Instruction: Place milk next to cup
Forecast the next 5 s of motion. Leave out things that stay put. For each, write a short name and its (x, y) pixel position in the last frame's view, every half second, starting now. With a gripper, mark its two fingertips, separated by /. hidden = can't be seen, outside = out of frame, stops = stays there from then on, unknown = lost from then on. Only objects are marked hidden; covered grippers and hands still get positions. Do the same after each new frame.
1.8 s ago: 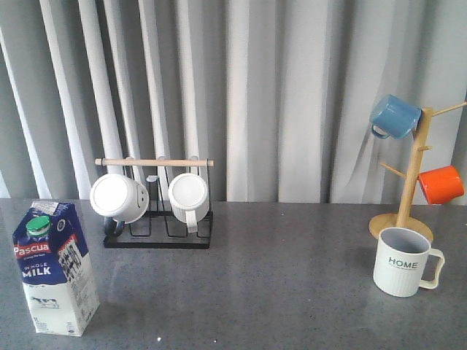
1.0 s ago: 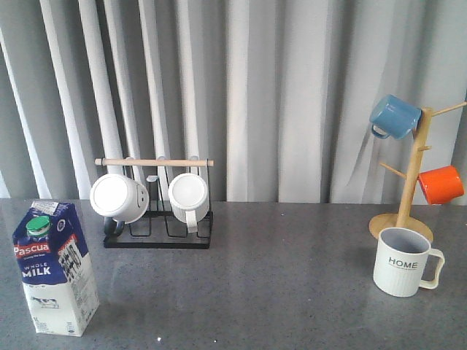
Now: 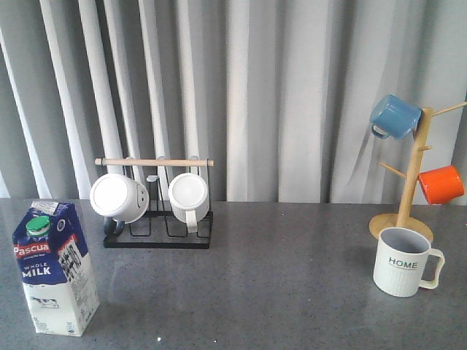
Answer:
robot's left gripper: outside outside outside outside/(14, 181) (5, 188)/(50, 186) stops
robot's right gripper: outside outside outside (442, 221)/outside (438, 210)/outside (451, 233)/outside (442, 279)/outside (434, 271)/outside (443, 270)/outside (435, 279)/outside (429, 273)/(466, 273)

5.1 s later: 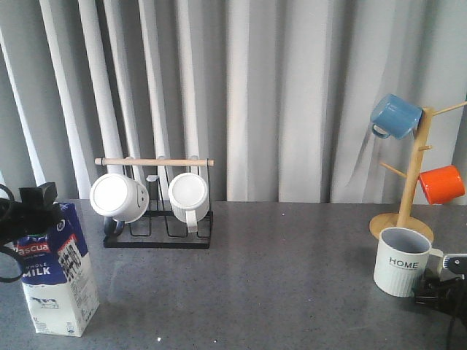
white HOME mug: (406, 262) (404, 262) (301, 255) (280, 271) (273, 280) (276, 282) stops
robot's right gripper: (428, 273)/(464, 273) (420, 261)/(421, 261) (320, 248)/(321, 248) (298, 267)/(299, 267) (293, 272)/(308, 271) (305, 278)/(323, 274) (337, 214)/(359, 207) (450, 151)/(453, 151) (448, 187)/(448, 187) stops

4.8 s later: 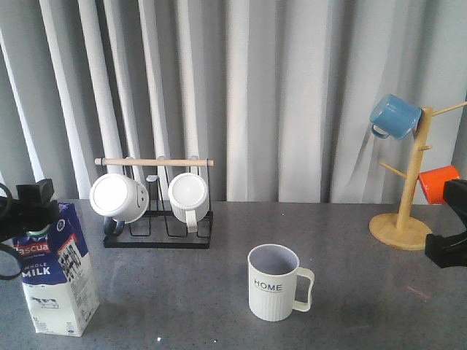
blue and white milk carton: (56, 268) (56, 268) (56, 268) (54, 265) (53, 263) (101, 228) (176, 240) (213, 259) (220, 262) stops
robot's left gripper: (4, 187)/(49, 185) outside/(52, 183) (20, 218)/(70, 216) (31, 224)/(59, 223) (33, 222)/(57, 221) (42, 174)/(69, 173) (176, 199)/(201, 199) (217, 212)/(239, 214) (215, 220)/(237, 223) (214, 220)/(237, 222) (203, 221)/(240, 224)

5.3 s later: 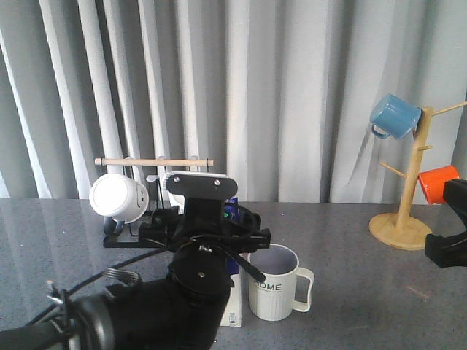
robot's left gripper: (193, 207)/(240, 210) (183, 119)/(184, 119) (284, 66)/(284, 66) (295, 254)/(295, 254) (79, 272)/(79, 272) outside outside outside outside stops
robot's right gripper: (448, 188)/(448, 188) (448, 188)/(448, 188) (448, 188)/(448, 188) (448, 188)/(448, 188) (448, 188)/(448, 188) (448, 188)/(448, 188) (448, 188)/(448, 188) (448, 188)/(448, 188) (448, 188)/(448, 188) (454, 189)/(454, 189) outside

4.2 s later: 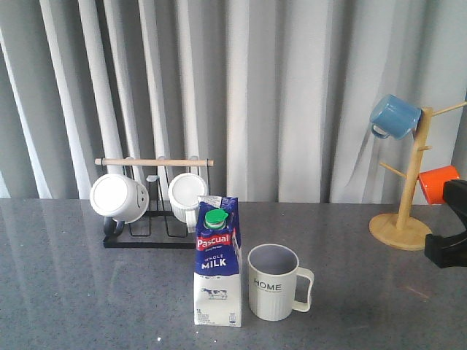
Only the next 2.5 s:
robot's right gripper: (448, 188)/(448, 188) outside outside outside stops

